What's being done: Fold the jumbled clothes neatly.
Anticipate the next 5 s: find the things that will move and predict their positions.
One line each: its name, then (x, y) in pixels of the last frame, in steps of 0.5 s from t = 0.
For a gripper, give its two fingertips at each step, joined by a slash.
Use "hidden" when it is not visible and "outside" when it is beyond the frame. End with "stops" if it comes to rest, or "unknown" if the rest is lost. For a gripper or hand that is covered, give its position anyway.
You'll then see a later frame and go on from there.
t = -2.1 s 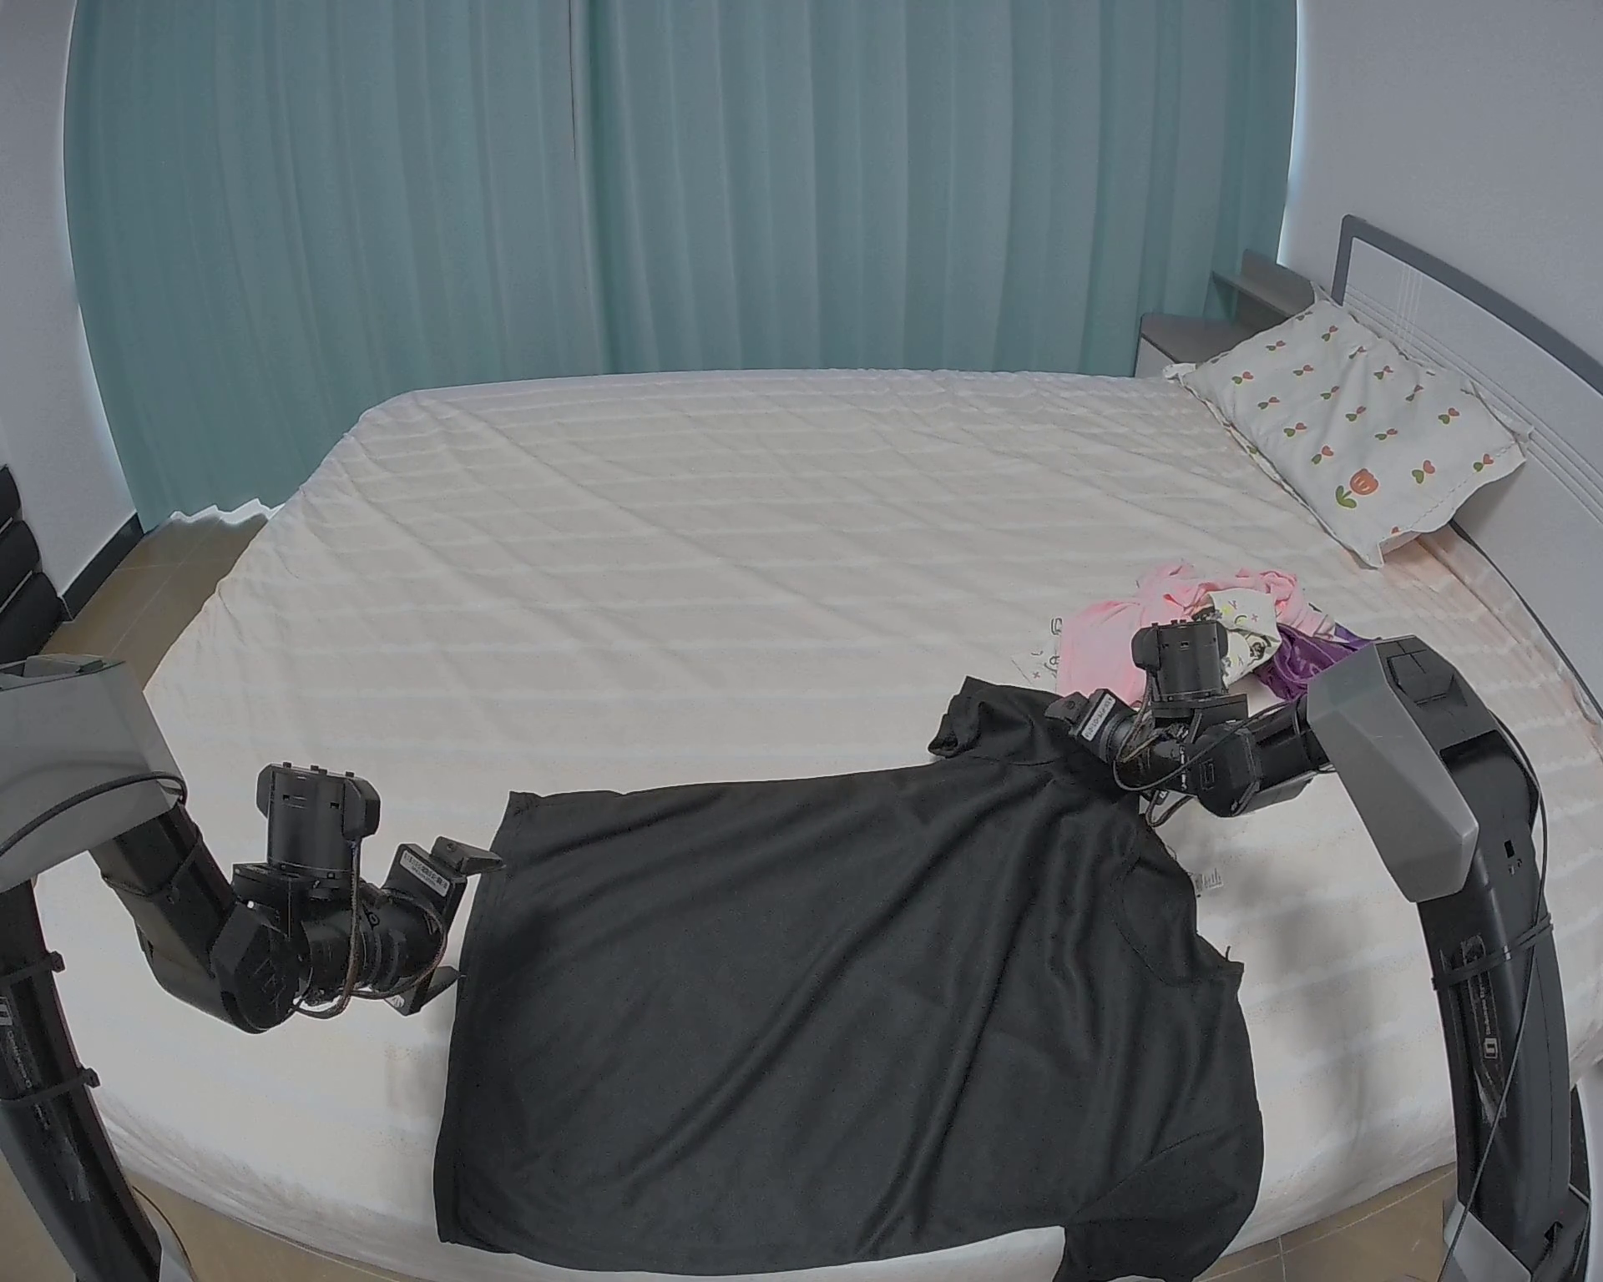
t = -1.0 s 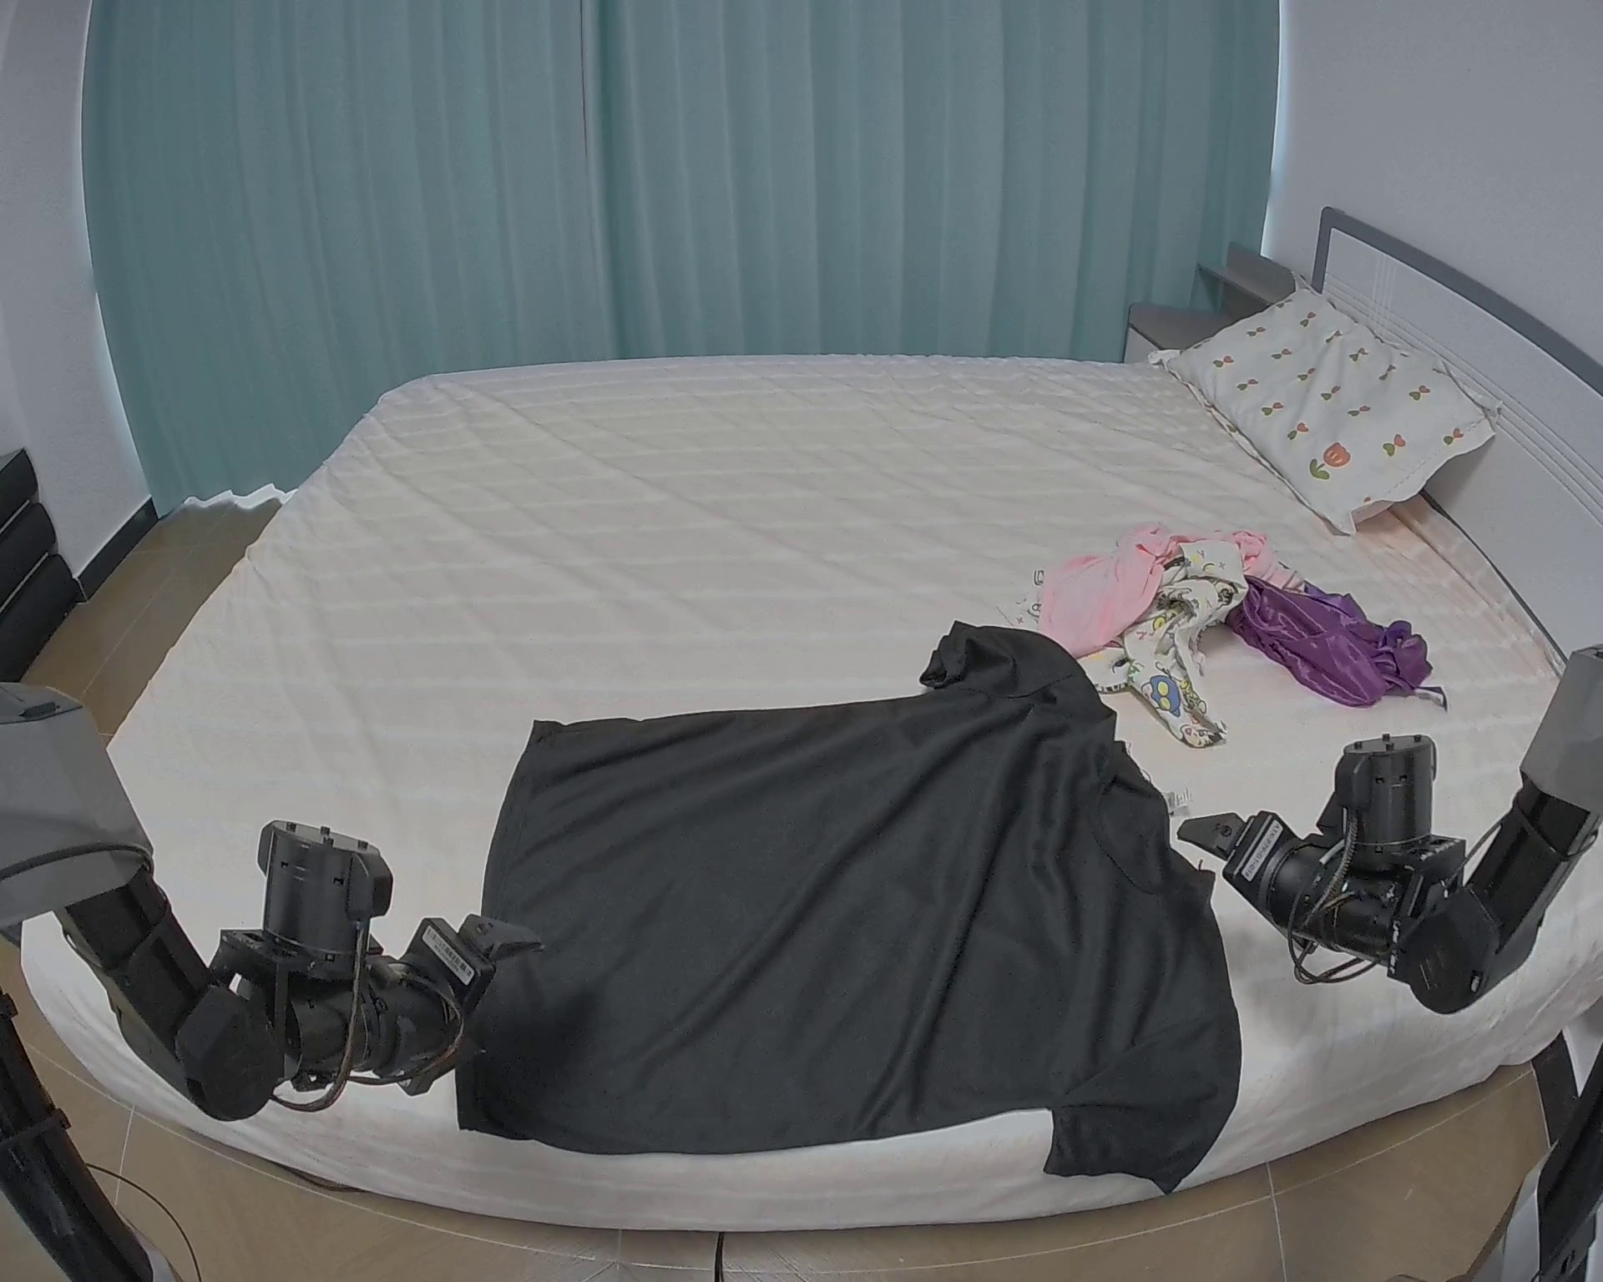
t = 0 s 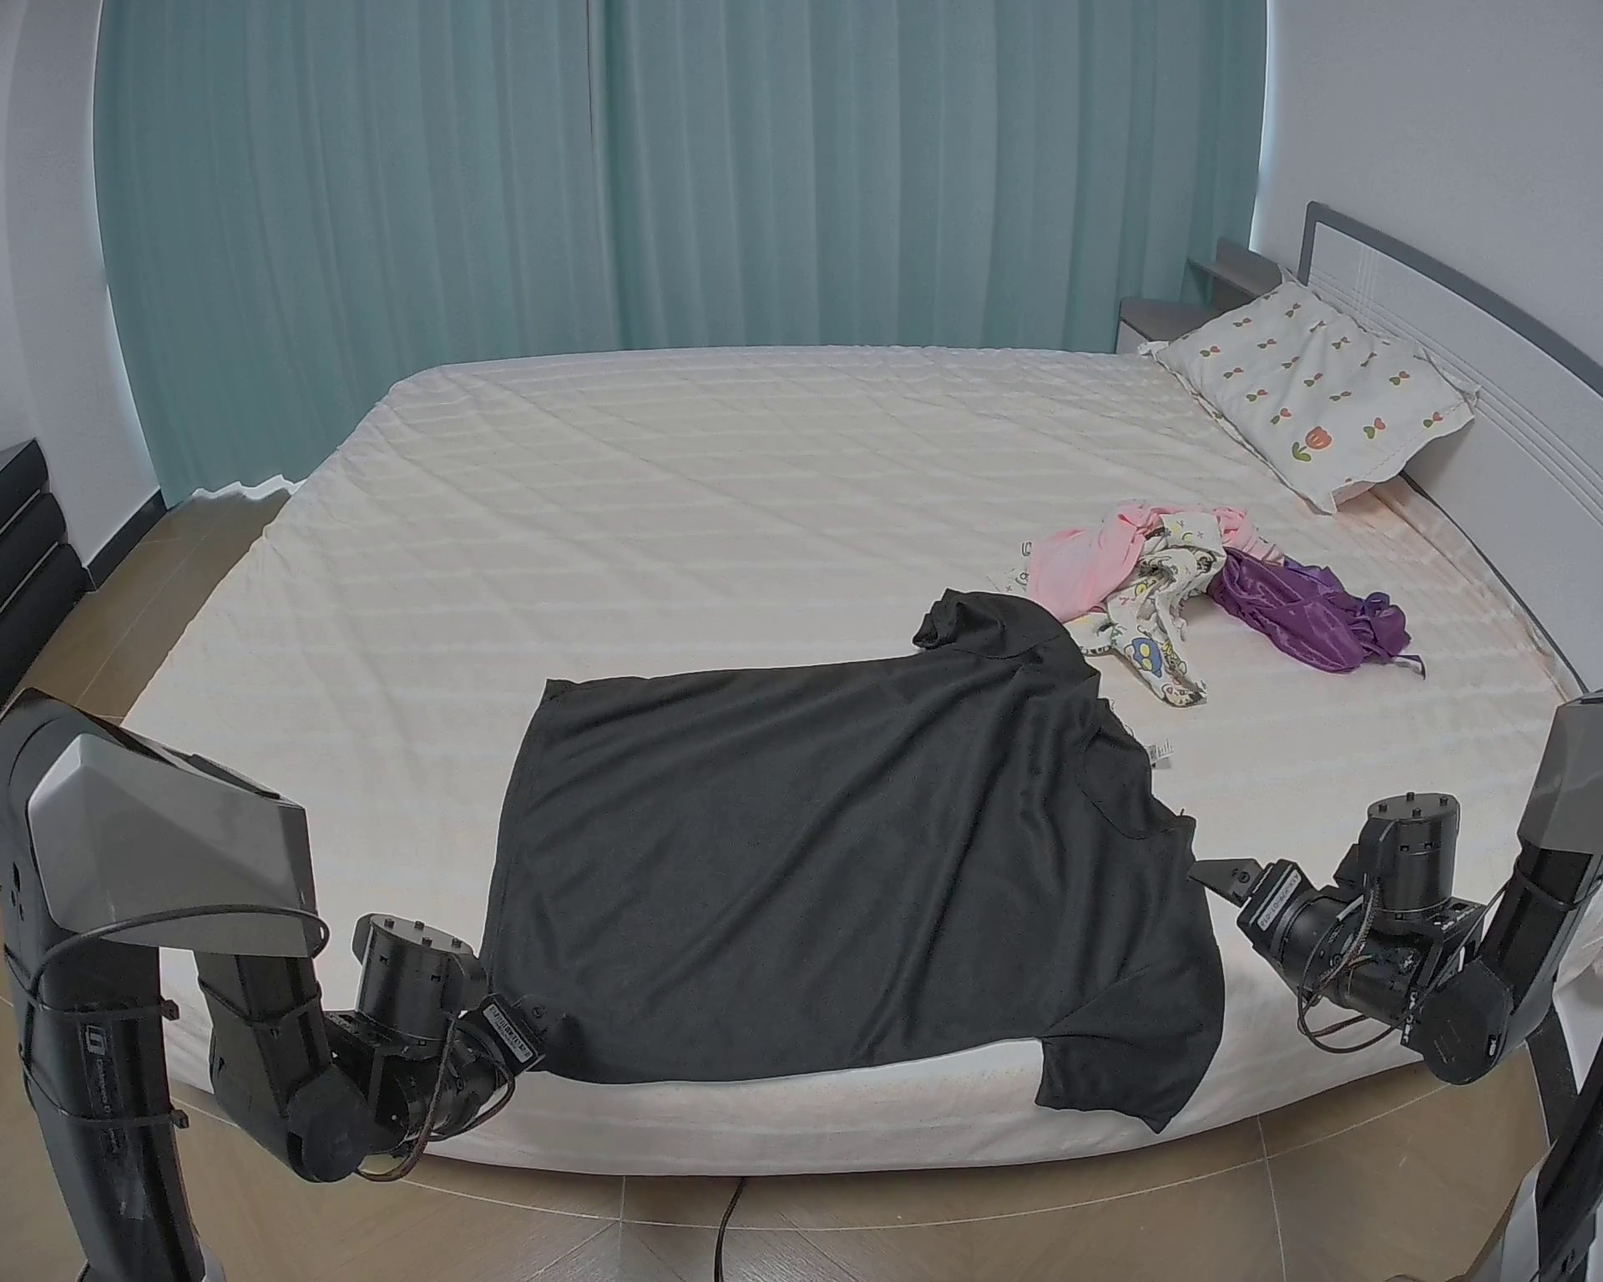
black T-shirt: (869, 866) (869, 866) (872, 861) (874, 839) (877, 816) (877, 816) (877, 816) (877, 822) (877, 831) (877, 840) (877, 856)
robot's left gripper: (472, 1075)/(556, 1011) (488, 1057)/(541, 1013) (496, 997)/(500, 992) (493, 966)/(496, 960) (479, 910)/(482, 905) (490, 924)/(493, 919) (493, 934)/(496, 929) (496, 938)/(499, 933) (496, 939)/(499, 934) (480, 957)/(482, 952) (470, 1027)/(475, 1023)
robot's right gripper: (1197, 869)/(1257, 939) (1191, 881)/(1253, 949) (1169, 910)/(1239, 955) (1177, 917)/(1208, 934) (1180, 817)/(1184, 819) (1175, 802)/(1234, 849) (1140, 927)/(1203, 984) (1102, 965)/(1172, 1015) (1138, 1005)/(1142, 1008) (1209, 1026)/(1213, 1027) (1247, 1062)/(1251, 1063)

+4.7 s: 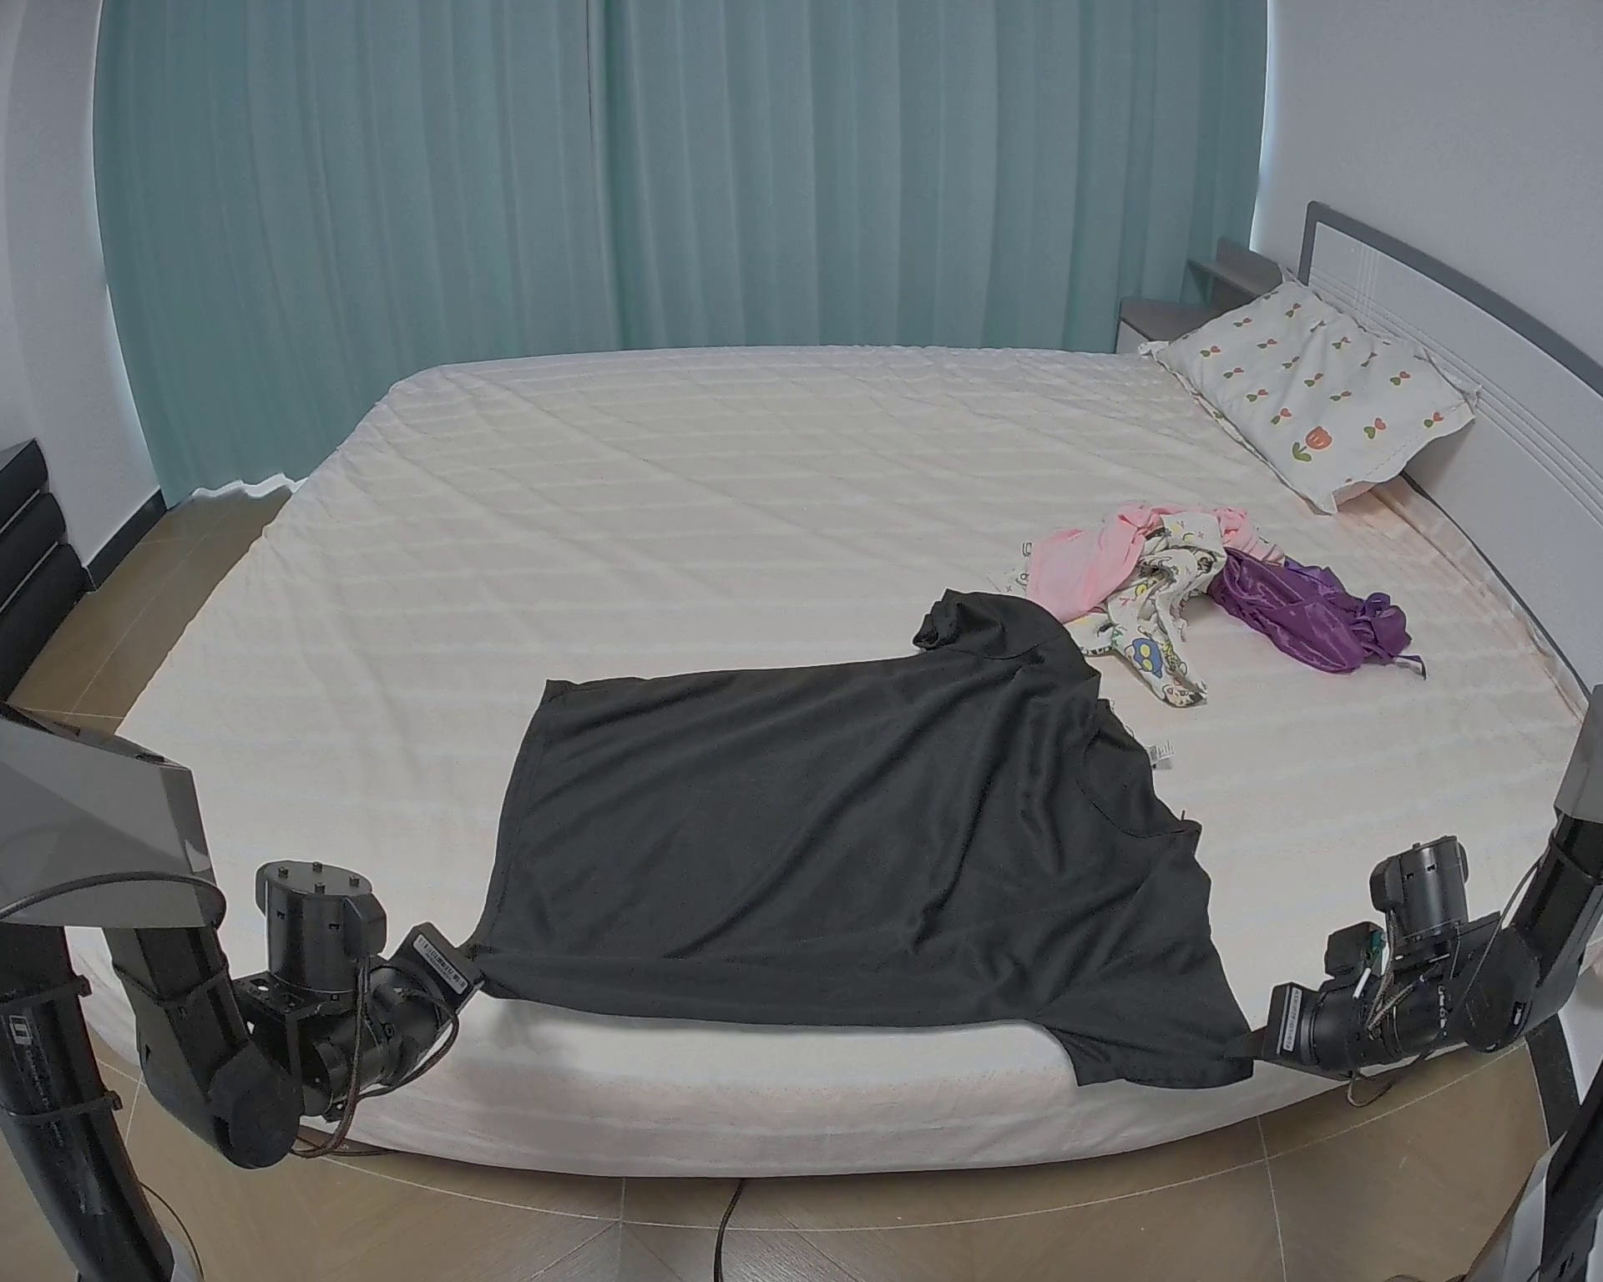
black T-shirt: (877, 844) (877, 865) (873, 889) (869, 900) (870, 889) (874, 860) (874, 849) (874, 842) stops
robot's left gripper: (468, 972)/(472, 968) (469, 1060)/(474, 1057) (450, 1093)/(456, 1091) (451, 1156)/(457, 1155) (453, 1063)/(459, 1061) (441, 954)/(447, 951) (465, 913)/(470, 910) (470, 890)/(476, 886) (483, 865)/(488, 861) (502, 865)/(507, 861) (468, 892)/(536, 826)
robot's right gripper: (1228, 1046)/(1232, 1047) (1254, 1082)/(1258, 1082) (1270, 1123)/(1275, 1122) (1282, 1128)/(1287, 1127) (1284, 1051)/(1288, 1050) (1269, 906)/(1273, 906) (1244, 828)/(1248, 829) (1245, 796)/(1249, 799) (1234, 788)/(1239, 791) (1192, 773)/(1196, 776) (1143, 754)/(1209, 816)

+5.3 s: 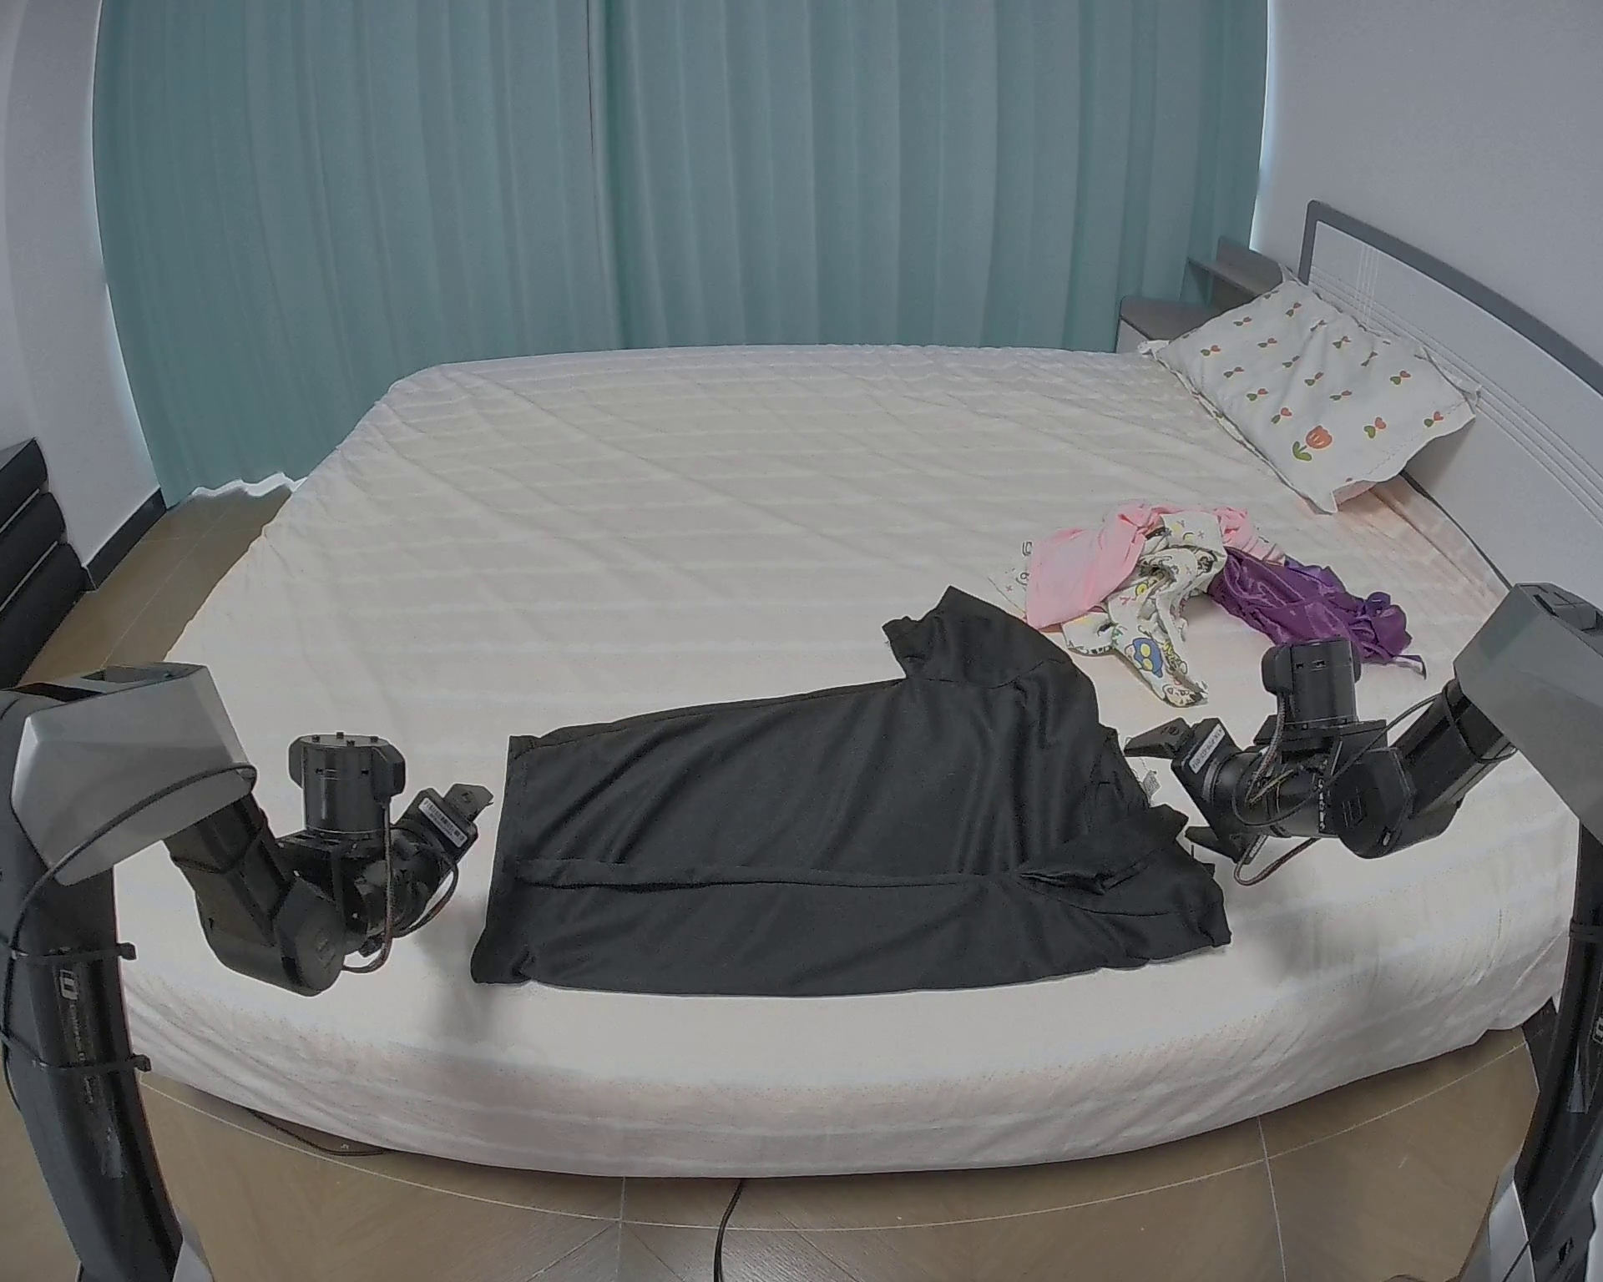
robot's left gripper: (425, 879)/(488, 800) (420, 929)/(466, 832) (422, 937)/(468, 840) (422, 939)/(469, 843) (427, 948)/(475, 852) (428, 951)/(476, 855) (428, 955)/(476, 860) (432, 964)/(481, 869) (432, 964)/(480, 869) (437, 971)/(485, 876) (446, 978)/(493, 880)
robot's right gripper: (1134, 748)/(1190, 828) (1082, 794)/(1140, 876) (1096, 816)/(1125, 856) (1117, 825)/(1120, 829) (1123, 843)/(1127, 848) (1112, 893)/(1150, 930) (1118, 851)/(1193, 929) (1129, 859)/(1195, 937) (1166, 911)/(1170, 915) (1154, 904)/(1184, 940) (1134, 838)/(1186, 922)

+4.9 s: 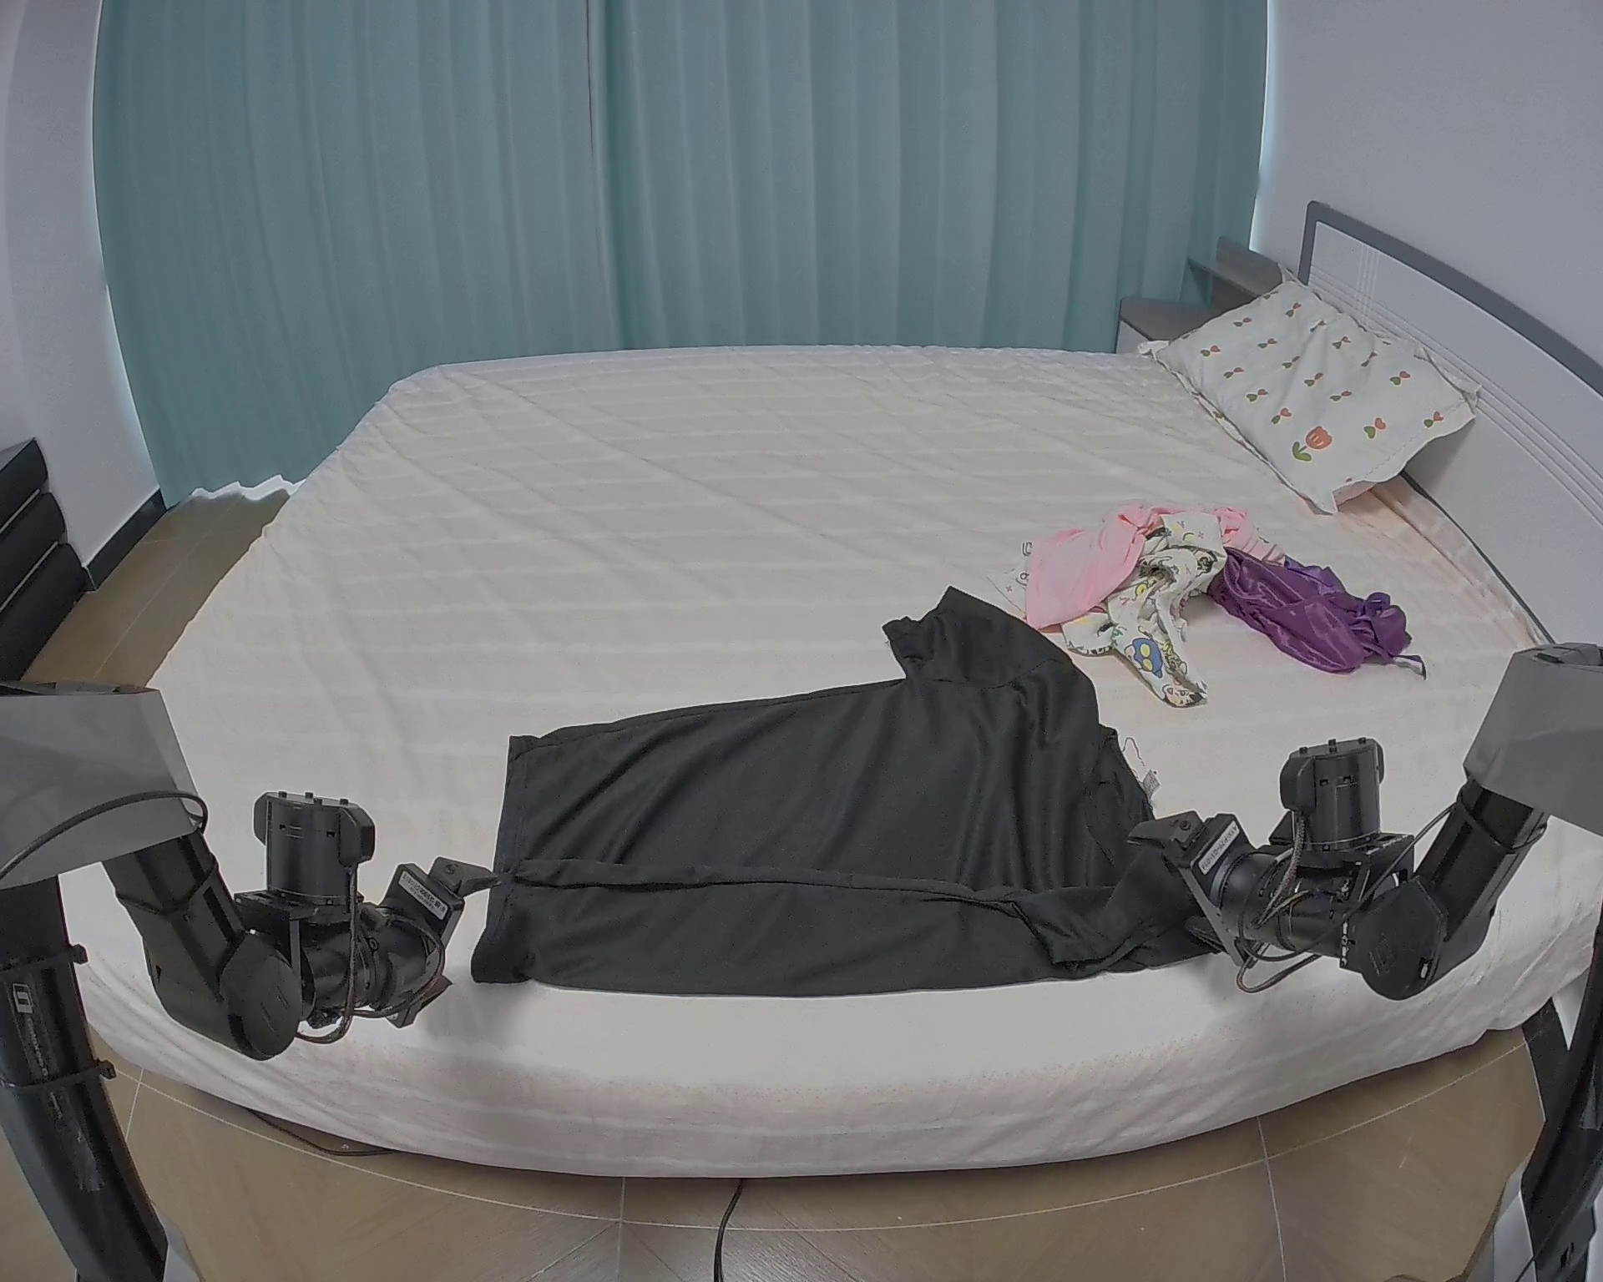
black T-shirt: (867, 836) (867, 836) (867, 836) (867, 836) (867, 836) (867, 853) (868, 896) (869, 922) stops
robot's left gripper: (446, 978)/(492, 880) (446, 978)/(493, 882) (446, 978)/(493, 881) (447, 978)/(493, 881) (447, 978)/(493, 881) (447, 952)/(489, 855) (464, 944)/(510, 849) (477, 970)/(551, 902) (474, 985)/(553, 923) (499, 973)/(526, 954) (492, 959)/(497, 955)
robot's right gripper: (1136, 835)/(1189, 920) (1128, 856)/(1181, 938) (1157, 896)/(1167, 912) (1164, 897)/(1171, 909) (1157, 828)/(1199, 898) (1176, 815)/(1215, 884) (1180, 824)/(1220, 892) (1180, 828)/(1220, 896) (1179, 832)/(1219, 900) (1179, 834)/(1221, 901) (1164, 852)/(1218, 899)

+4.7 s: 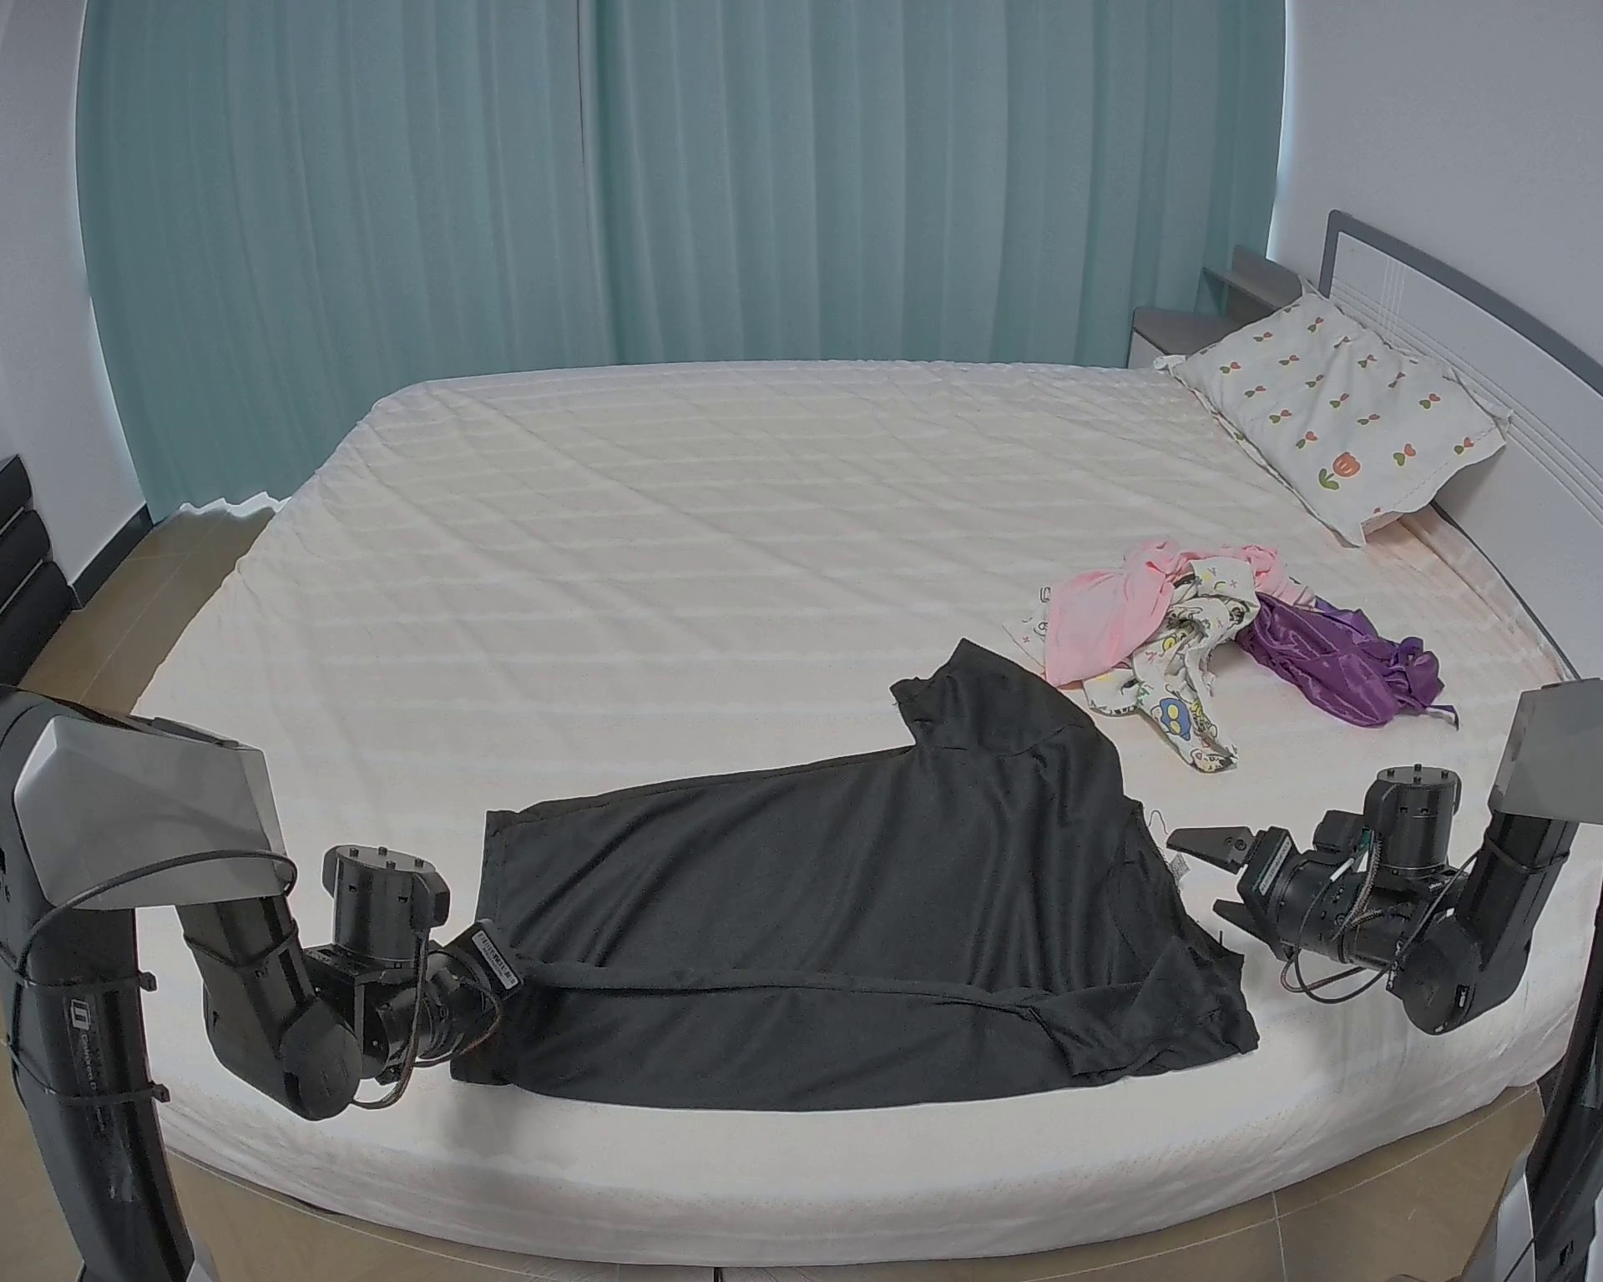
robot's left gripper: (504, 968)/(508, 964) (488, 960)/(492, 956) (479, 951)/(484, 947) (476, 952)/(481, 948) (466, 959)/(471, 955) (469, 970)/(473, 966) (474, 965)/(481, 959) (427, 990)/(495, 917) (436, 1034)/(518, 987) (474, 1065)/(481, 1062) (464, 1098)/(469, 1096)
robot's right gripper: (1176, 836)/(1219, 902) (1147, 884)/(1209, 912) (1111, 940)/(1175, 947) (1157, 947)/(1161, 947) (1183, 880)/(1186, 881) (1179, 864)/(1182, 865) (1163, 875)/(1172, 878) (1156, 839)/(1207, 880) (1157, 878)/(1210, 929) (1162, 892)/(1215, 941) (1165, 903)/(1219, 953)

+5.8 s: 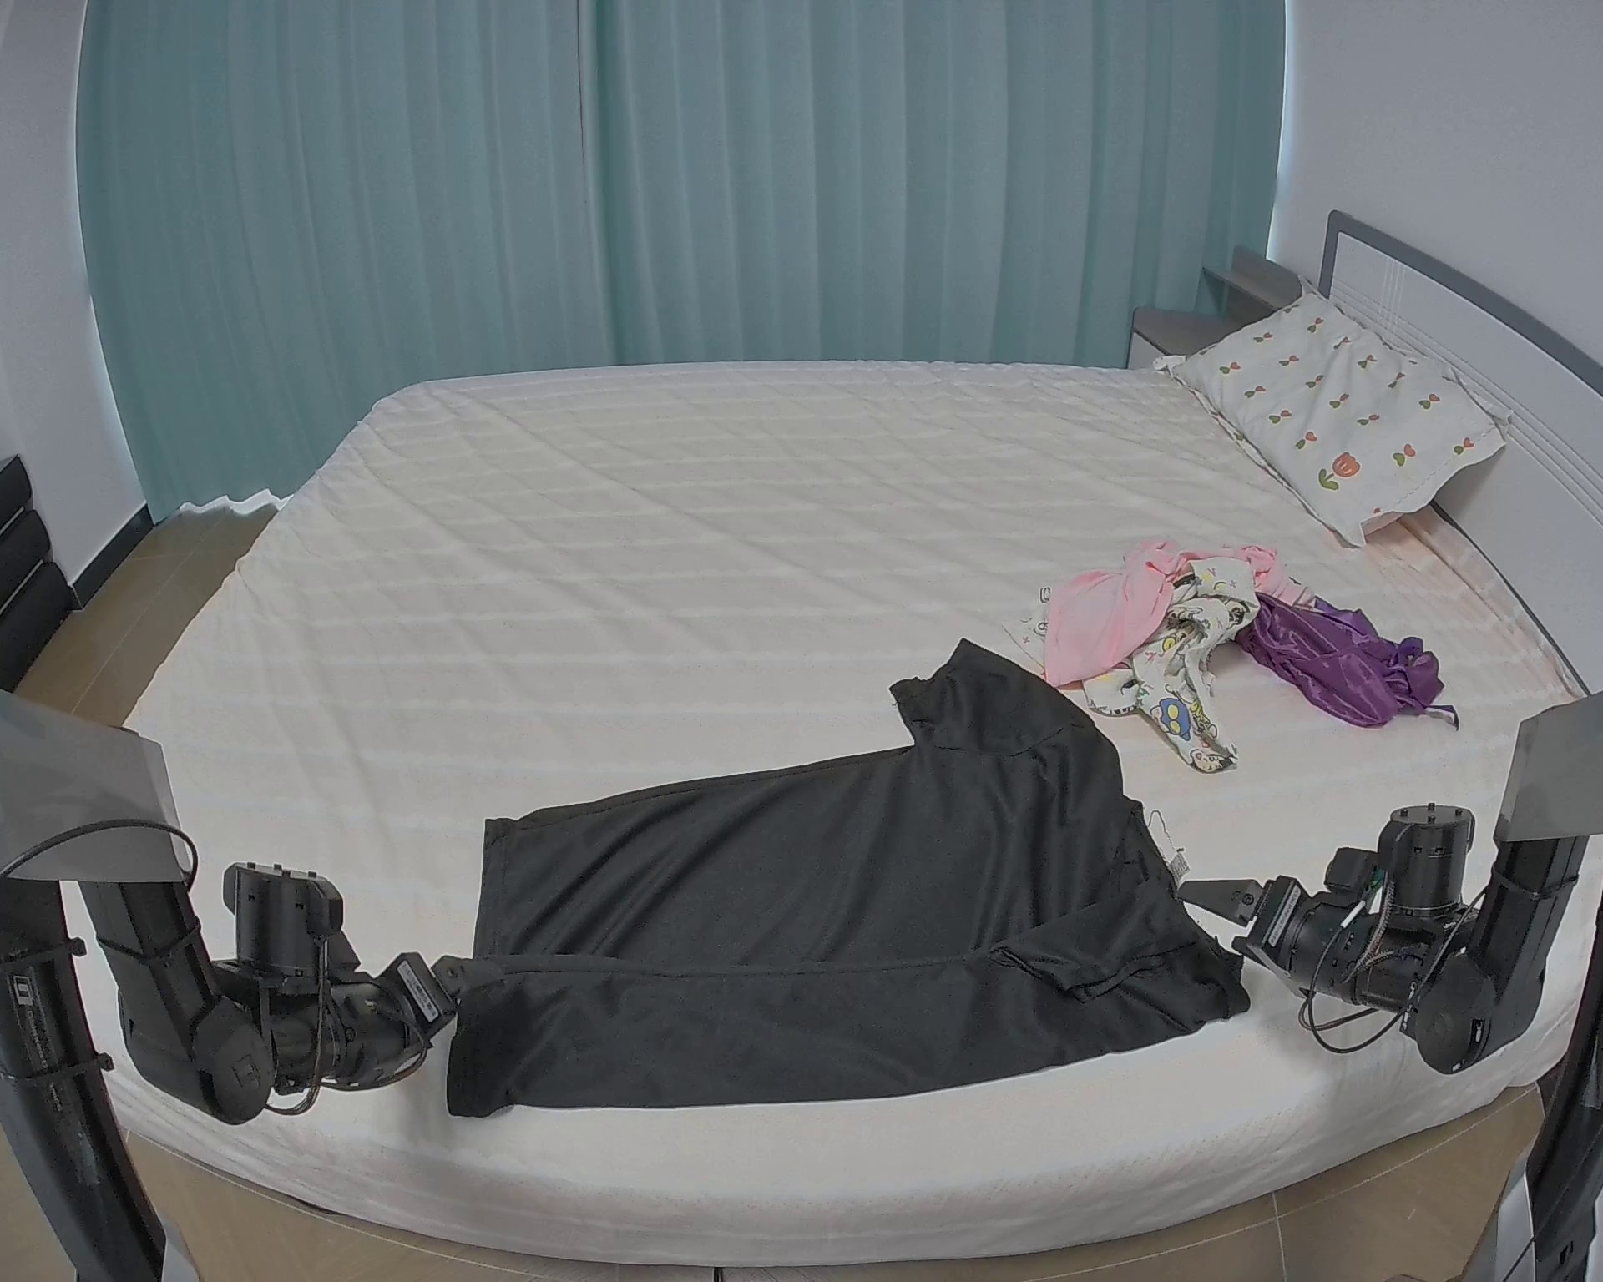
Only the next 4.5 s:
robot's left gripper: (426, 1041)/(497, 979) (435, 1002)/(492, 921) stops
robot's right gripper: (1183, 888)/(1235, 940) (1124, 889)/(1179, 955) (1097, 899)/(1153, 964) (1131, 926)/(1133, 929) (1139, 913)/(1142, 917) (1157, 885)/(1161, 889) (1164, 838)/(1168, 842) (1174, 865)/(1179, 868) (1218, 908)/(1224, 910) (1183, 942)/(1274, 965)

